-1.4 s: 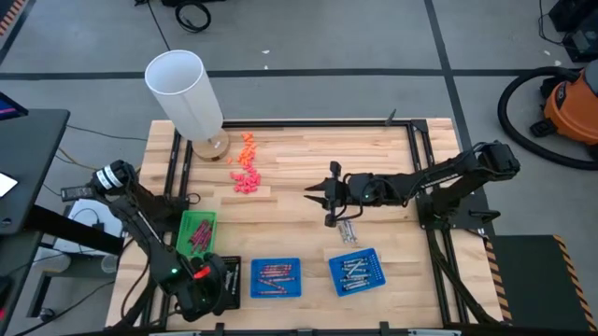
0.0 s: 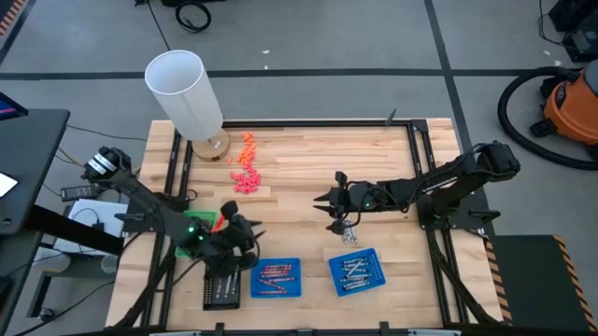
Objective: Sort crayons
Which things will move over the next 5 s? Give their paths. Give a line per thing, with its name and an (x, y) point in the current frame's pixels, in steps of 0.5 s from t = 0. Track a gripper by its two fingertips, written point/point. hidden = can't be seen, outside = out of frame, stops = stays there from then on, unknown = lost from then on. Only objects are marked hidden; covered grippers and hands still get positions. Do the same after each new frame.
robot's left gripper: (262, 224)/(265, 232) (270, 207)/(273, 214) (295, 222)/(296, 230) (294, 212)/(294, 220) (291, 195)/(293, 203) (291, 193)/(292, 200) stops
robot's right gripper: (313, 206)/(314, 201) (319, 204)/(319, 199) (316, 204)/(317, 199) (323, 197)/(324, 193) (328, 200)/(330, 196) (327, 201)/(328, 197) (326, 209)/(328, 204) (322, 214)/(324, 210) (324, 215)/(326, 210) (333, 213)/(336, 209) (340, 226)/(342, 221)

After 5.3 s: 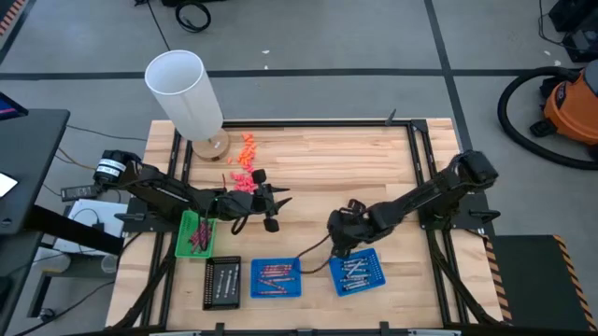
robot's left gripper: (290, 189)/(292, 197) (282, 183)/(284, 191) stops
robot's right gripper: (335, 232)/(337, 227) (336, 232)/(339, 228) (336, 231)/(339, 227) (335, 237)/(338, 233) (341, 228)/(344, 224) (358, 224)/(361, 220) (354, 227)/(357, 224) (353, 227)/(356, 223) (354, 226)/(358, 222) (352, 229)/(355, 225) (353, 228)/(354, 226)

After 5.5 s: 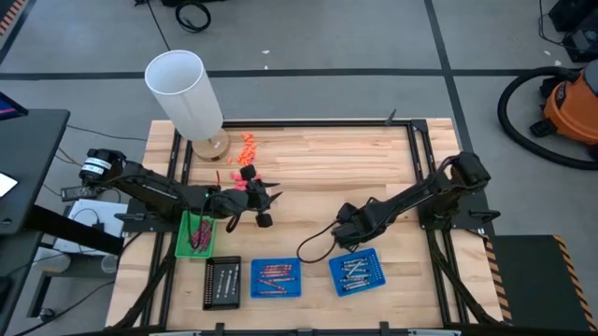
robot's left gripper: (279, 184)/(282, 191) (292, 207)/(292, 215) (301, 209)/(301, 221) (313, 212)/(312, 226) (313, 215)/(313, 217) (307, 214)/(307, 217) (264, 267)/(264, 270) (230, 294)/(231, 296) (223, 291)/(225, 292) (221, 292)/(223, 294) (231, 292)/(233, 298)
robot's right gripper: (357, 225)/(358, 224) (323, 220)/(323, 219) (301, 217)/(302, 216) (299, 218)/(300, 216) (300, 217)/(301, 214) (312, 217)/(313, 212) (315, 212)/(316, 207) (309, 208)/(310, 202) stops

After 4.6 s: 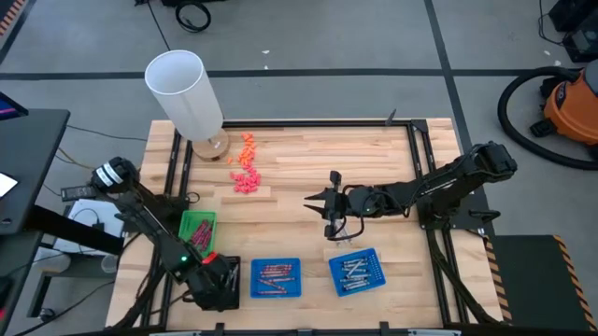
gray crayon: (342, 232) (342, 232) (342, 232) hidden hidden hidden hidden hidden (305, 226) (292, 231) (285, 229)
robot's left gripper: (218, 294)/(222, 297) (239, 287)/(241, 294) (268, 234)/(270, 242) (276, 213)/(279, 220) (276, 202)/(278, 209) (262, 210)/(263, 217) (261, 212)/(263, 218) (264, 219)/(266, 226) (273, 220)/(275, 230) (287, 223)/(288, 236) (294, 222)/(294, 235)
robot's right gripper: (304, 205)/(305, 200) (307, 207)/(307, 202) (319, 211)/(320, 207) (332, 219)/(334, 215) (329, 231)/(331, 227) (330, 235)/(333, 231) (332, 236)/(334, 232) (327, 233)/(328, 232) (314, 224)/(314, 223) (293, 232)/(293, 230) (284, 230)/(284, 227)

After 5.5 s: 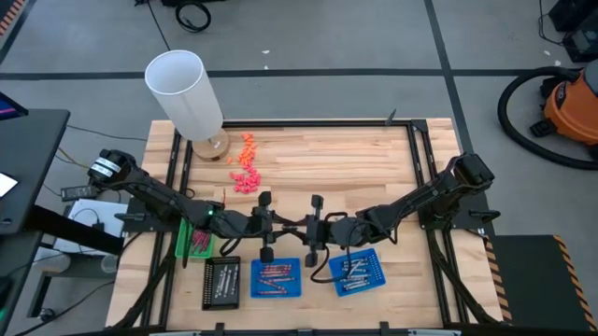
gray crayon: (285, 229) (290, 227) hidden hidden hidden hidden hidden hidden (227, 281) stops
robot's left gripper: (296, 222)/(297, 228) (293, 224)/(294, 226) (257, 259)/(257, 261) (228, 289)/(228, 291) (225, 285)/(227, 288) (228, 287)/(230, 293) (245, 270)/(245, 278) (258, 249)/(257, 258) (265, 226)/(265, 234) stops
robot's right gripper: (284, 229)/(284, 227) (286, 230)/(287, 224) (295, 220)/(296, 212) (290, 208)/(292, 200) (283, 207)/(284, 199) (289, 213)/(289, 205) (303, 222)/(303, 215) (315, 220)/(316, 214) (330, 216)/(332, 210) (346, 220)/(349, 214) (352, 218)/(355, 212)

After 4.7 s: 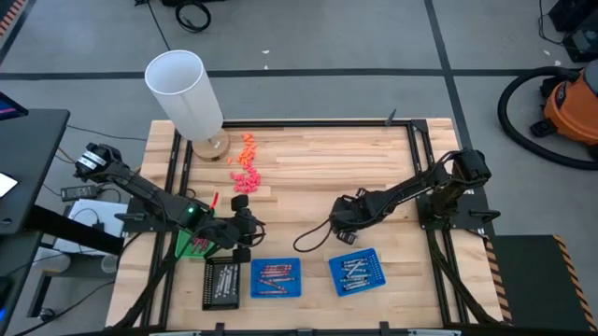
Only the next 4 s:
robot's left gripper: (265, 225)/(266, 233) (265, 225)/(266, 233) (265, 225)/(265, 233) (266, 225)/(267, 234) (284, 233)/(284, 242) (295, 229)/(295, 238) (301, 225)/(301, 234) stops
robot's right gripper: (347, 220)/(350, 214) (352, 220)/(355, 214) (352, 227)/(355, 221) (354, 226)/(356, 224) (347, 211)/(347, 209) (316, 229)/(317, 227) (310, 236)/(310, 234) stops

